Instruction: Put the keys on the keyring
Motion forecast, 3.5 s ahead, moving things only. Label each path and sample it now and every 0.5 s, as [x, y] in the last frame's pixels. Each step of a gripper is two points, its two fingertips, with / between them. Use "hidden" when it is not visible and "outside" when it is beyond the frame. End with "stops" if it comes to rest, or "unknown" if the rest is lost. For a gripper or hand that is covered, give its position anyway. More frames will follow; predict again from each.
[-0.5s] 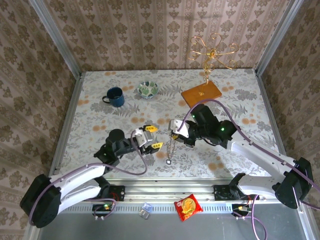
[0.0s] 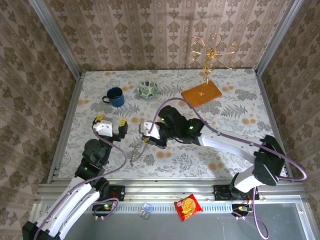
large metal keyring with tagged keys: [139, 149] [148, 149] [159, 148] [163, 148] stops
robot's left gripper: [105, 115]/[123, 118] [98, 120]/[117, 120] [98, 120]/[118, 120] [96, 118]/[115, 118] [92, 121]/[110, 120] [95, 117]/[113, 117] [96, 114]/[113, 114] [97, 114]/[114, 114]
robot's right gripper: [145, 139]/[145, 139] [151, 135]/[151, 134] [177, 143]/[177, 143] [189, 138]/[192, 129] [207, 120]/[217, 117] [213, 112]/[224, 111] stops

